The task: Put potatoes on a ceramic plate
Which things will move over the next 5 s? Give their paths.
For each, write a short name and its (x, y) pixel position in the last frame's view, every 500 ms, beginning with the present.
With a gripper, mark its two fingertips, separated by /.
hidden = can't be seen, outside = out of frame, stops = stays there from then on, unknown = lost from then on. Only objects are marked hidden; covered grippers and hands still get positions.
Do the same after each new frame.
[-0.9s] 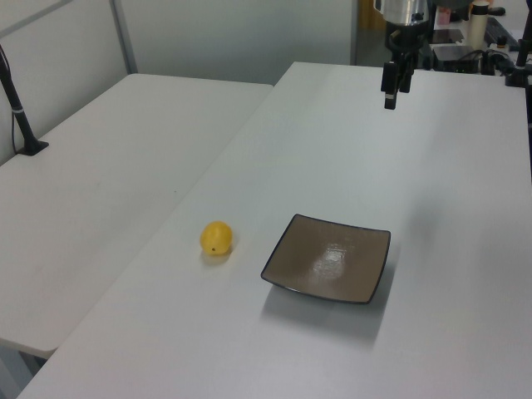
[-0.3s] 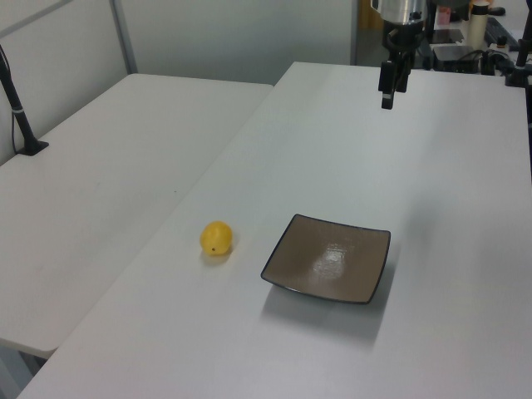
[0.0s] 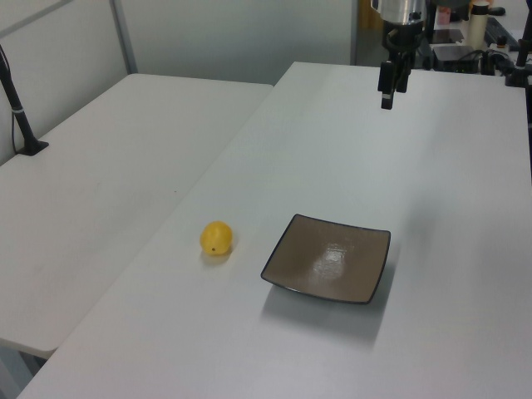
yellow potato: (216, 239) (216, 239) (216, 239) (216, 239) (216, 239) (216, 239) (216, 239) (216, 239) (216, 239) (212, 230) (216, 197)
gripper: (401, 94)/(388, 110) (400, 100)/(385, 115) (361, 114)/(336, 125) (310, 151)/(277, 154) (274, 177)/(237, 171) (256, 211)/(219, 205) (241, 225)/(205, 218) (234, 228)/(199, 221) (230, 243)/(199, 238) (224, 239)/(198, 234) (223, 202)/(197, 194)

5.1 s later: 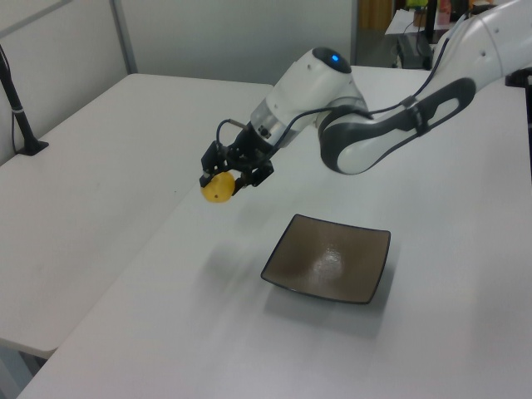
yellow potato: (219, 186) (254, 190) (289, 215) (313, 250) (308, 247) (320, 254) (339, 265) (340, 268) (338, 268) (336, 267) (335, 264)
gripper: (229, 193)/(203, 185) (266, 194)/(239, 189) (302, 216)/(276, 216) (316, 221)/(282, 224) (326, 206)/(295, 214) (365, 165)/(346, 183) (391, 125)/(378, 142) (399, 106)/(387, 121) (404, 98)/(393, 112) (415, 95)/(405, 110) (416, 92)/(407, 109)

